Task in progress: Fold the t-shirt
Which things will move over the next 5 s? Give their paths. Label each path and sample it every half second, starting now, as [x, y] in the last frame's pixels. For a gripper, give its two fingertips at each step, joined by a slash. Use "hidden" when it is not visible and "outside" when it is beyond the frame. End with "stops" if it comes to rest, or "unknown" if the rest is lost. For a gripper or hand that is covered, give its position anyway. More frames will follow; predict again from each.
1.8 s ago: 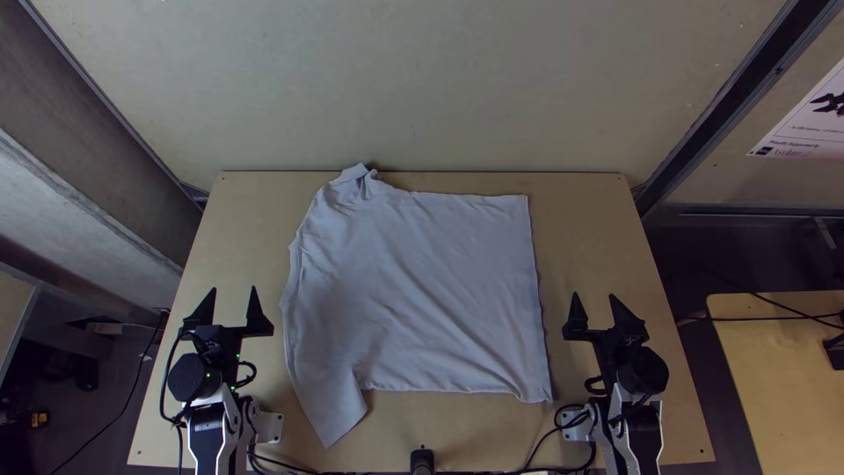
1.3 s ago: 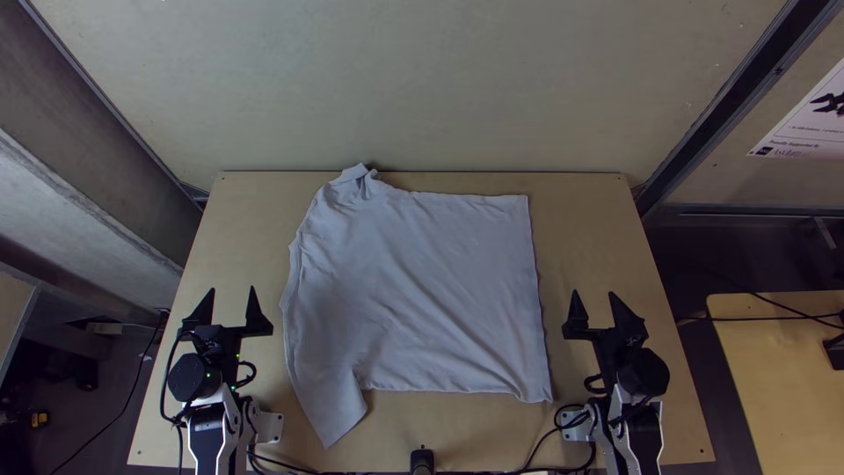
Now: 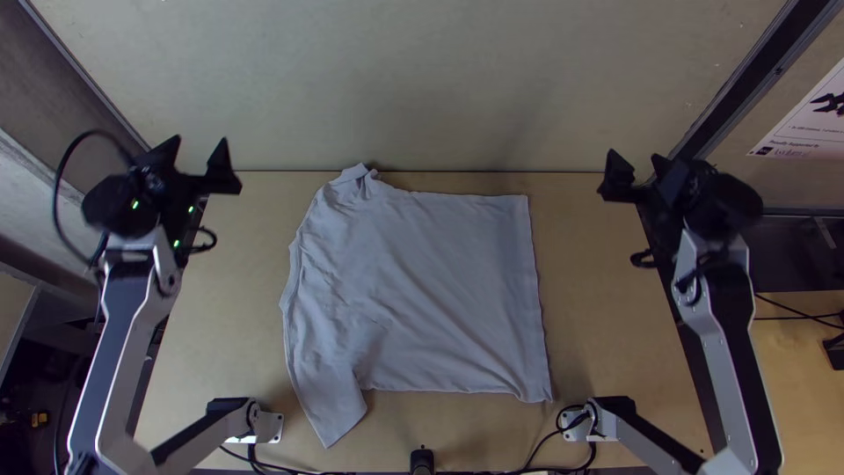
robot's left gripper: [176, 133]/[230, 137] [245, 115]/[287, 117] [287, 144]/[321, 145] [308, 170]/[339, 173] [315, 177]/[343, 181] [323, 178]/[351, 184] [324, 179]/[352, 185] [318, 172]/[347, 177] [318, 173]/[346, 178] [309, 167]/[339, 170] [306, 172]/[336, 174]
robot's right gripper: [605, 148]/[652, 153] [587, 133]/[629, 142] [567, 155]/[603, 167] [556, 171]/[590, 184] [553, 177]/[586, 190] [549, 180]/[581, 192] [529, 181]/[559, 192] [510, 189]/[538, 199] [503, 192]/[531, 201] [513, 186]/[542, 192] [519, 176]/[549, 182]

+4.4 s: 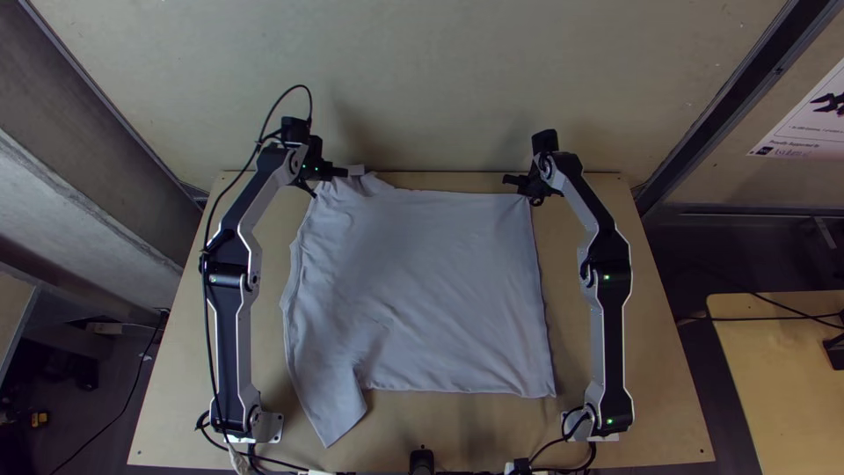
light gray t-shirt: [411, 294] [413, 288] [414, 292] [415, 298] [415, 307] stops
robot's left gripper: [313, 169]/[343, 173] [306, 170]/[336, 173] [298, 183]/[329, 184] [291, 202]/[323, 204] [286, 221]/[318, 222] [285, 251]/[318, 253] [279, 275]/[312, 275] [266, 274]/[300, 275] [276, 326]/[310, 340] [272, 377]/[306, 394] [281, 384]/[317, 397]
robot's right gripper: [511, 189]/[540, 195] [518, 178]/[548, 184] [522, 184]/[553, 190] [528, 196]/[561, 200] [530, 218]/[563, 222] [529, 247]/[563, 249] [534, 259]/[568, 261] [556, 246]/[596, 251] [563, 255]/[604, 262] [562, 263]/[602, 270] [562, 265]/[601, 272]

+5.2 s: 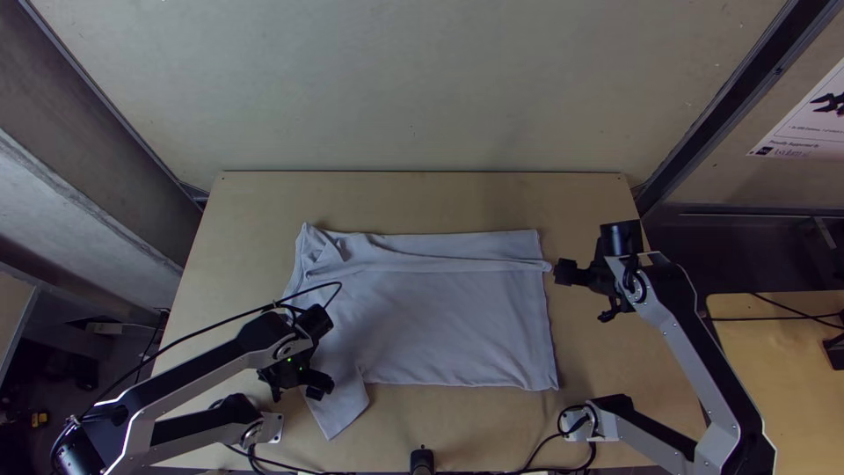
light gray t-shirt: [415, 313] [415, 313] [415, 312] [415, 311] [415, 311] [416, 308] [416, 296] [416, 284] [417, 275] [418, 271] [418, 267]
robot's left gripper: [282, 384]/[318, 397] [285, 388]/[320, 403] [290, 381]/[325, 393] [291, 371]/[326, 382] [289, 369]/[325, 379] [289, 365]/[325, 374] [293, 344]/[293, 344] [285, 300]/[285, 300] [293, 277]/[293, 277] [303, 249]/[303, 249] [290, 237]/[322, 241]
robot's right gripper: [560, 270]/[600, 276] [551, 316]/[590, 318] [544, 364]/[582, 362] [537, 380]/[574, 378] [533, 391]/[569, 386] [528, 383]/[563, 378] [532, 349]/[568, 348] [530, 314]/[565, 315] [526, 280]/[560, 281] [521, 259]/[555, 261] [520, 248]/[553, 249]

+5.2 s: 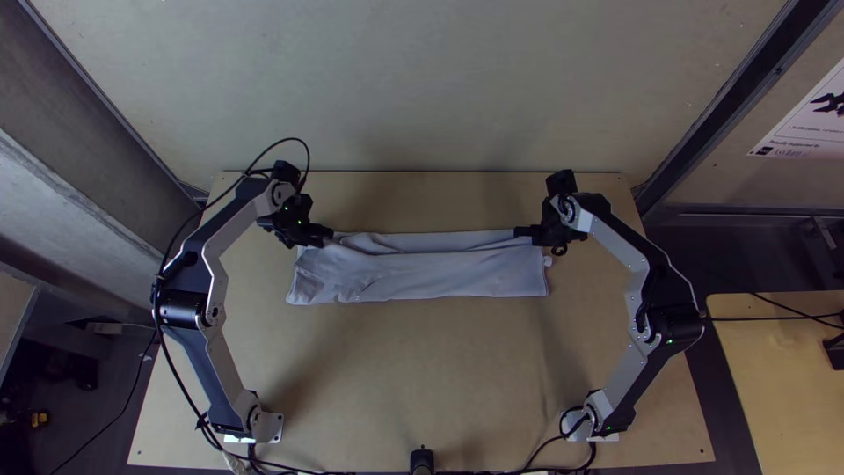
light gray t-shirt: [418, 265] [418, 265] [418, 265] [418, 265] [419, 265] [419, 265] [420, 265] [400, 264] [365, 262] [330, 260] [345, 263]
robot's left gripper: [297, 243]/[328, 248] [293, 250]/[324, 253] [271, 250]/[299, 243] [278, 271]/[296, 255] [293, 274]/[307, 257] [325, 272]/[342, 258] [326, 274]/[349, 266] [295, 276]/[322, 268] [226, 267]/[257, 261] [215, 243]/[253, 250] [262, 231]/[299, 248]
robot's right gripper: [520, 242]/[553, 243] [526, 251]/[560, 253] [541, 225]/[577, 231] [547, 226]/[584, 232] [540, 229]/[578, 234] [541, 229]/[579, 234] [541, 229]/[579, 234] [553, 219]/[591, 227] [561, 227]/[599, 236] [561, 232]/[598, 240] [567, 231]/[605, 241]

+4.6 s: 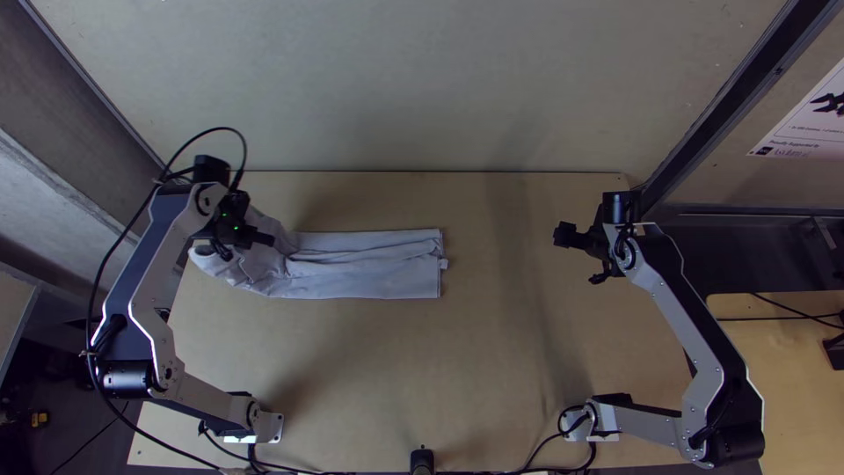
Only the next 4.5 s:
light gray t-shirt: [323, 260] [351, 263] [369, 264] [388, 259] stops
robot's left gripper: [222, 238]/[261, 248] [277, 232]/[313, 250] [332, 235]/[363, 256] [374, 239]/[401, 261] [457, 247]/[489, 256] [425, 226]/[459, 233] [294, 158]/[335, 161] [198, 182]/[248, 186] [173, 235]/[229, 238] [210, 273]/[259, 276]
robot's right gripper: [561, 232]/[599, 240] [568, 233]/[605, 243] [572, 241]/[609, 252] [571, 251]/[607, 261] [557, 280]/[592, 289] [569, 234]/[608, 239] [627, 162]/[681, 165] [657, 180]/[721, 183] [658, 252]/[719, 253] [623, 274]/[675, 274]

